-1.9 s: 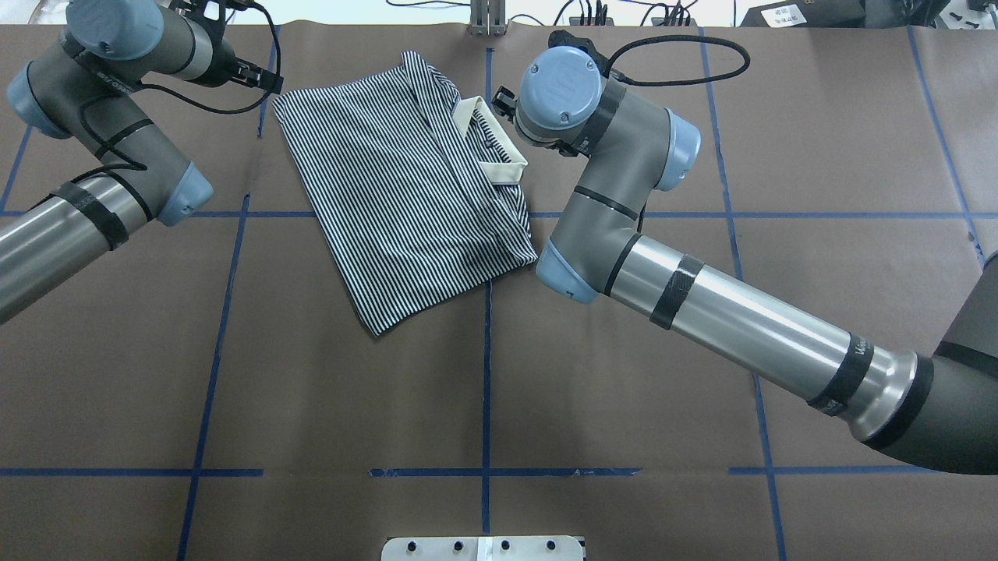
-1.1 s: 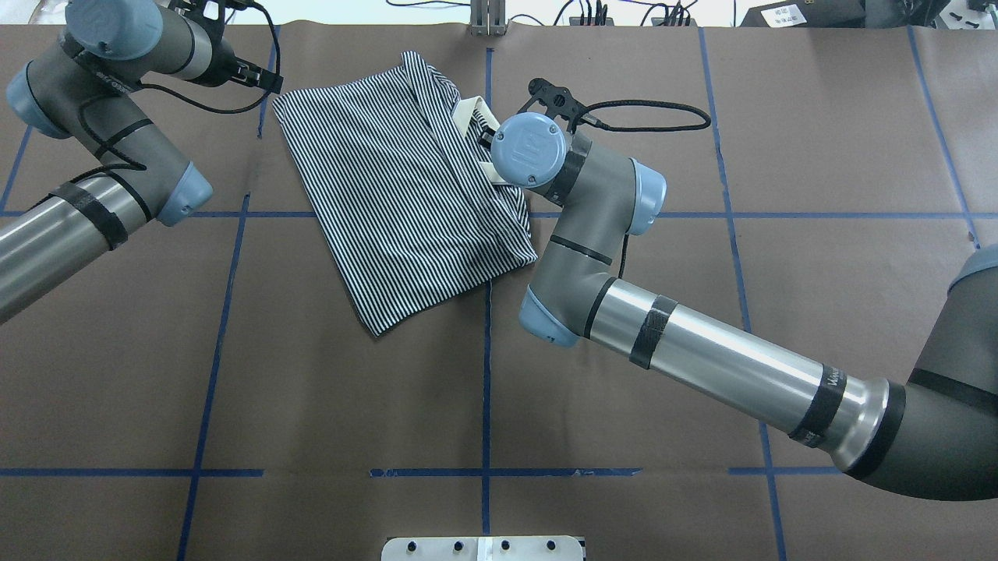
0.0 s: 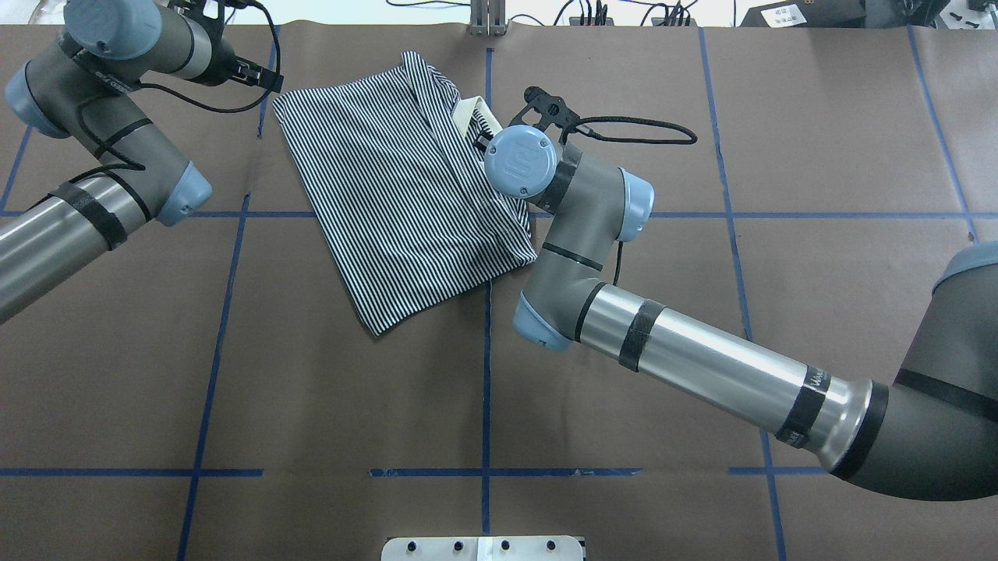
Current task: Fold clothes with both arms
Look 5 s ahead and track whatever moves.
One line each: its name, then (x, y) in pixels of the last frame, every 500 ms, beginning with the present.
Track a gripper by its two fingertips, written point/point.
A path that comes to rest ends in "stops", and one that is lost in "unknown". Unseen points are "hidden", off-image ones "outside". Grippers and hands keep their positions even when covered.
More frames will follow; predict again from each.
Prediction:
striped shirt with white collar: (404, 190) (420, 196) (436, 202) (471, 219) (481, 225) stops
robot's left gripper: (227, 67)/(277, 86) (229, 66)/(279, 84) (229, 66)/(279, 85) (233, 67)/(283, 86) (238, 72)/(288, 90) (291, 138)/(339, 149) (354, 258)/(402, 255) (382, 310)/(411, 303) (383, 327)/(411, 321) (385, 348)/(414, 343) (384, 349)/(413, 344)
robot's right gripper: (503, 157)/(527, 173) (507, 161)/(519, 169) (534, 178)/(537, 179) (582, 236)/(585, 237) (592, 245)/(607, 252) (606, 258)/(660, 273) (599, 270)/(653, 293) (595, 271)/(649, 295) stops

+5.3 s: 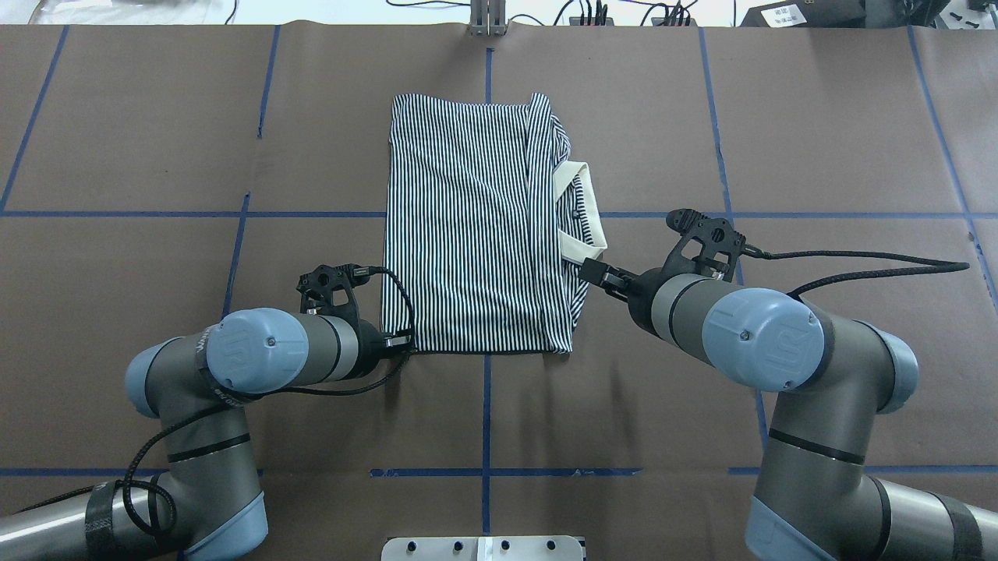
striped shirt with white collar: (482, 226) (482, 226) (482, 226) (482, 226) (482, 226) (482, 226) (482, 226) (482, 227) (482, 240) (483, 272) (484, 297)
robot's left gripper: (391, 348)/(410, 345) (403, 346)/(405, 345) (405, 345)/(407, 345) (406, 345)/(408, 344) (406, 344)/(408, 344) (406, 344)/(407, 344) (406, 345)/(407, 344) (407, 345)/(408, 344) (409, 344)/(411, 343) (386, 364)/(388, 364) (378, 370)/(380, 369)
robot's right gripper: (591, 273)/(645, 297) (589, 278)/(643, 302) (562, 288)/(607, 316) (549, 299)/(587, 324) (543, 305)/(585, 331) (543, 313)/(583, 338) (542, 316)/(571, 334) (552, 323)/(555, 324) (551, 318)/(554, 320) (568, 337)/(571, 339) (574, 341)/(577, 342)

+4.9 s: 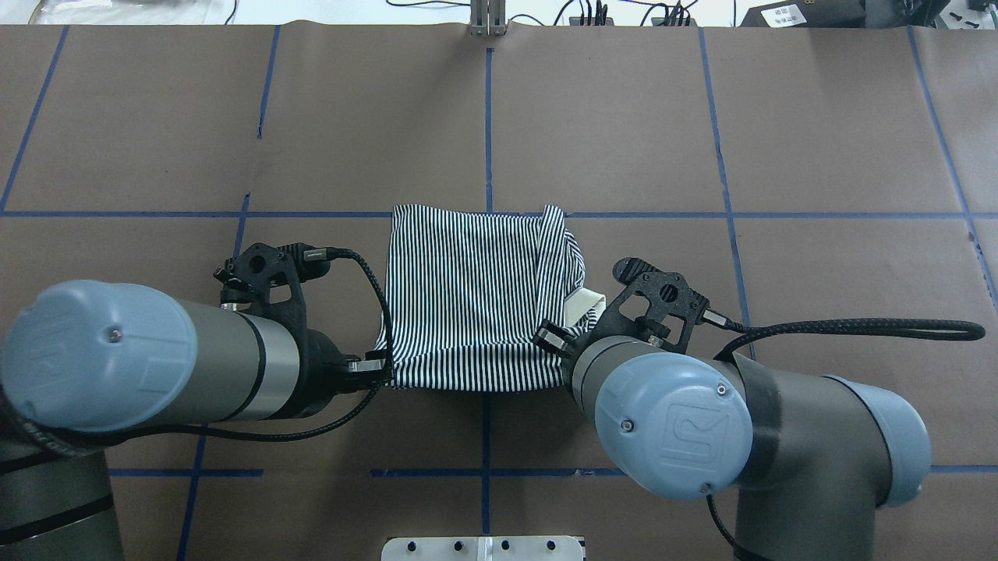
striped shirt with white collar: (483, 299) (486, 292) (488, 284) (488, 276) (488, 276) (488, 276) (488, 276) (488, 276) (488, 275) (489, 270) (490, 265)
robot's left gripper: (373, 376)/(375, 375) (385, 310)/(387, 309) (397, 238)/(399, 238) (402, 212)/(403, 212) (400, 213)/(402, 213) (375, 204)/(406, 205) (331, 179)/(384, 189) stops
robot's right gripper: (576, 348)/(579, 350) (569, 285)/(571, 287) (557, 234)/(559, 236) (546, 214)/(548, 215) (547, 216)/(550, 217) (532, 207)/(557, 221) (500, 213)/(553, 235) (489, 246)/(544, 256) (495, 246)/(549, 253) (513, 199)/(565, 206) (558, 144)/(610, 149)

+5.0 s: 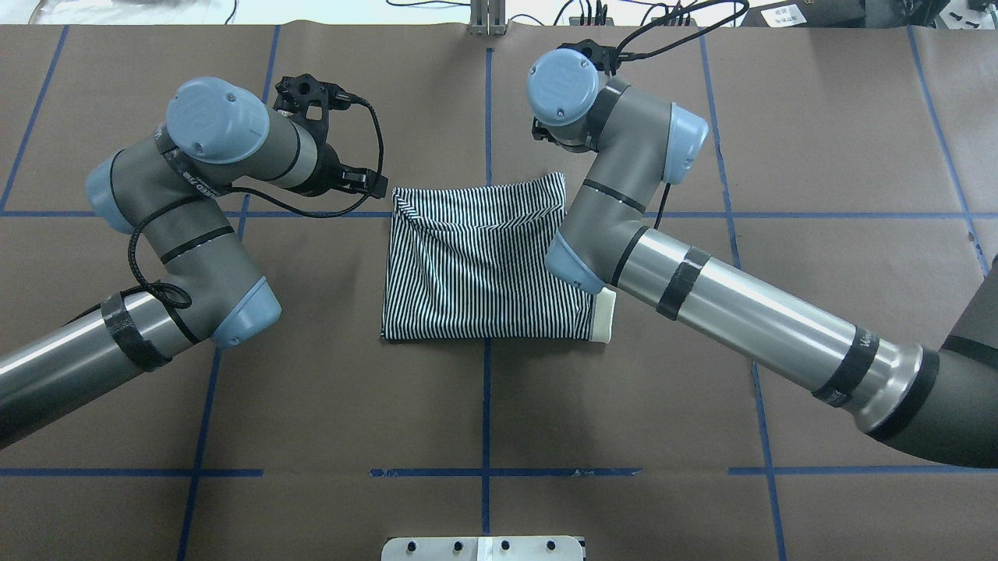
robot's left gripper: (326, 182)/(379, 192) (356, 208)/(409, 216) (373, 228)/(426, 235) (371, 221)/(424, 228) (337, 184)/(390, 191) (304, 136)/(356, 150) (297, 131)/(348, 147) (299, 131)/(350, 147) (302, 130)/(353, 145) (302, 129)/(354, 144) (291, 131)/(344, 147)
robot's right gripper: (559, 142)/(611, 148) (559, 127)/(612, 134) (562, 129)/(616, 136) (564, 131)/(618, 138) (561, 133)/(615, 140) (529, 173)/(585, 183) (530, 252)/(589, 262) (542, 297)/(599, 304) (542, 315)/(599, 321) (534, 299)/(592, 307) (567, 236)/(628, 246)

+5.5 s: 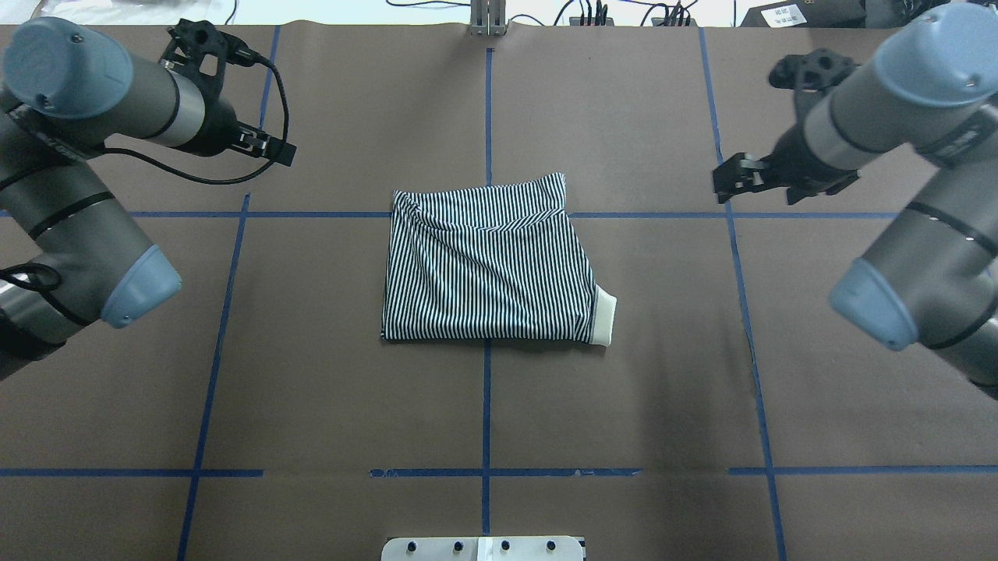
robot's left gripper: (229, 134)/(284, 155) (56, 92)/(115, 127) outside outside outside outside outside outside outside outside outside
robot's right gripper: (724, 197)/(787, 197) (958, 208)/outside outside outside stops

